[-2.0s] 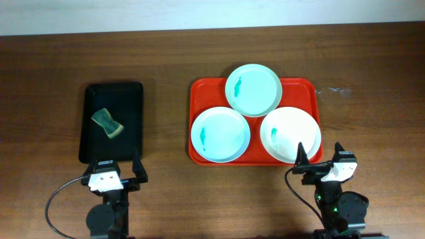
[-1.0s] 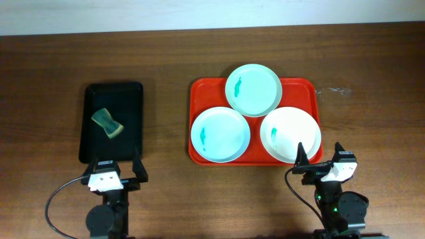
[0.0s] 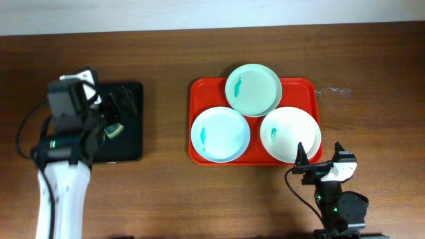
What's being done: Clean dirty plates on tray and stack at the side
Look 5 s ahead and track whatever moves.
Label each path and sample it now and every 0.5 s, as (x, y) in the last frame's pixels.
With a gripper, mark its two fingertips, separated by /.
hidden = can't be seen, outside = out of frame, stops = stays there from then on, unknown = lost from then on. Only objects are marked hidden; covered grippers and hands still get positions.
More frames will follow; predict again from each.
green and yellow sponge: (108, 123) (108, 123) (108, 123) (109, 125) (112, 129) (112, 125) (116, 109) (119, 93) (205, 124) (221, 131) (228, 133)
robot's left gripper: (98, 105)/(130, 93) (93, 118)/(113, 95) (102, 117)/(105, 114) (109, 133)/(121, 120) (120, 134)/(121, 134) (110, 125)/(117, 118) (96, 92)/(96, 92) (112, 123)/(112, 123) (208, 120)/(208, 120) (222, 129)/(247, 125) (117, 124)/(147, 107)
robot's right gripper: (301, 144)/(334, 143) (301, 144)/(334, 143) (301, 144)/(334, 143) (301, 144)/(334, 143) (301, 144)/(334, 143) (301, 144)/(334, 143) (301, 144)/(334, 143) (301, 144)/(334, 143) (301, 144)/(334, 143) (301, 144)/(334, 143) (286, 148)/(313, 139)

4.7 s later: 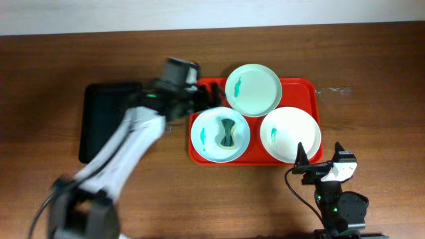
green and yellow sponge: (228, 133) (228, 133) (228, 133) (228, 133) (227, 133) (226, 134) (227, 135) (221, 133) (211, 131) (212, 129) (204, 133)
robot's left gripper: (193, 103)/(221, 95) (116, 125)/(146, 107) (116, 125)/(146, 108) (116, 125)/(147, 108) (147, 120)/(160, 114) (213, 129)/(224, 129) (223, 132)/(233, 132) (226, 133)/(234, 134) (221, 135)/(221, 135) (209, 119)/(209, 119) (200, 138)/(200, 138)
robot's right gripper: (301, 144)/(334, 143) (300, 173)/(313, 142) (277, 115)/(295, 117) (246, 129)/(255, 128) (246, 134)/(248, 134) (245, 134)/(245, 134) (246, 135)/(246, 135) stops

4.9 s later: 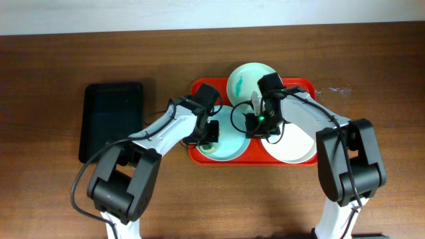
green and yellow sponge: (209, 140) (183, 104) (122, 114) (122, 114) (122, 114) (122, 114) (122, 114) (122, 114) (136, 111) (137, 111) (158, 110)
light blue plate: (222, 133) (224, 134) (226, 90) (234, 101) (247, 95) (343, 74) (364, 90) (366, 100) stops
pale green plate: (255, 89) (255, 89) (255, 89) (255, 89) (255, 89) (255, 89) (255, 89) (255, 89) (255, 89) (255, 89) (231, 112)
robot's left gripper: (208, 141)/(208, 141) (182, 102)/(182, 102) (124, 112)/(124, 112) (123, 112)/(123, 112) (123, 112)/(123, 112) (123, 112)/(123, 112) (123, 112)/(123, 112) (123, 112)/(123, 112) (137, 109)/(137, 109) (138, 109)/(138, 109) (158, 109)/(158, 109)
robot's right gripper: (248, 137)/(249, 137) (252, 131)/(252, 131) (256, 78)/(256, 78) (253, 86)/(253, 86) (277, 96)/(278, 96) (369, 90)/(370, 90) (390, 109)/(390, 109) (379, 93)/(392, 107) (275, 79)/(291, 78) (279, 90)/(280, 90) (254, 106)/(254, 106)

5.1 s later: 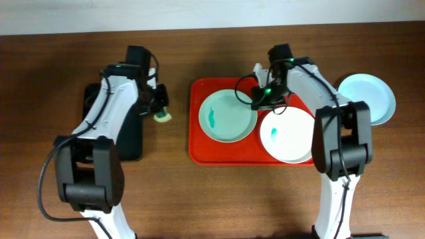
green and yellow sponge: (161, 110) (197, 111) (218, 115) (219, 116) (221, 117) (187, 111) (150, 105) (133, 107) (126, 108) stops
pale green plate: (228, 116) (223, 120) (222, 121) (221, 120) (221, 120) (233, 109) (247, 98) (253, 72) (291, 70) (348, 84) (369, 92)
robot's left gripper: (162, 109)/(162, 109) (210, 106)/(210, 106) (219, 119)/(219, 119) (195, 121)/(195, 121) (221, 117)/(221, 117) (194, 115)/(194, 115) (147, 102)/(147, 102) (123, 105)/(123, 105) stops
robot's right gripper: (252, 109)/(253, 108) (247, 114)/(247, 114) (245, 112)/(245, 112) (244, 113)/(244, 113) (244, 113)/(244, 113) (243, 112)/(243, 112) (272, 86)/(272, 86) (262, 44)/(262, 44) (298, 60)/(298, 60) (391, 98)/(391, 98) (391, 102)/(404, 114)

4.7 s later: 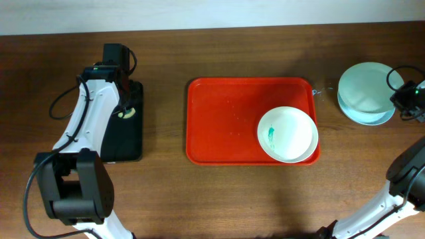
green and yellow sponge: (126, 108) (126, 108) (126, 108) (127, 108) (148, 108) (169, 109) (189, 111) (208, 117) (215, 114) (211, 111) (192, 102)
pale green plate: (371, 88) (367, 96) stops
white plate: (288, 134) (288, 134) (288, 134) (286, 134) (271, 130) (256, 126) (242, 123) (229, 122) (223, 120) stops
robot's left gripper: (123, 105)/(123, 105) (124, 105)/(124, 105) (125, 105)/(125, 105) (126, 105)/(126, 105) (129, 105)/(129, 105) (146, 103)/(146, 103) (202, 108)/(202, 108) (222, 120)/(222, 120) (194, 115)/(194, 115) (221, 114)/(221, 114) (191, 107)/(191, 107)
robot's right gripper: (396, 104)/(396, 104) (381, 94)/(396, 104) (299, 108)/(313, 104) (301, 130)/(313, 127) (301, 142)/(313, 142) (296, 132)/(298, 132) (257, 122)/(257, 122) (251, 120)/(251, 120) (246, 121)/(246, 121) (249, 120)/(249, 120) (244, 120)/(244, 120)

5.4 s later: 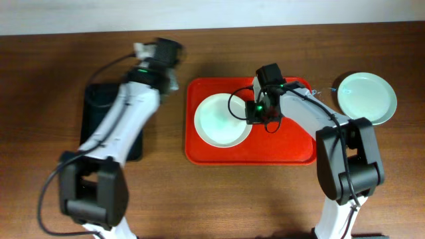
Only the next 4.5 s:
green and yellow sponge: (166, 81) (119, 115) stops
white plate: (223, 120) (246, 93) (253, 82) (270, 90) (344, 90) (372, 95) (367, 98) stops
robot's left gripper: (150, 80)/(150, 80) (116, 114)/(124, 108) (103, 109)/(128, 91) stops
robot's right gripper: (251, 119)/(251, 119) (269, 80)/(269, 80) (257, 67)/(257, 67) (280, 84)/(280, 84) (397, 110)/(397, 110) (383, 103)/(395, 122) (362, 116)/(388, 139) (329, 153)/(363, 170) (304, 154)/(341, 147) (296, 143)/(331, 137)

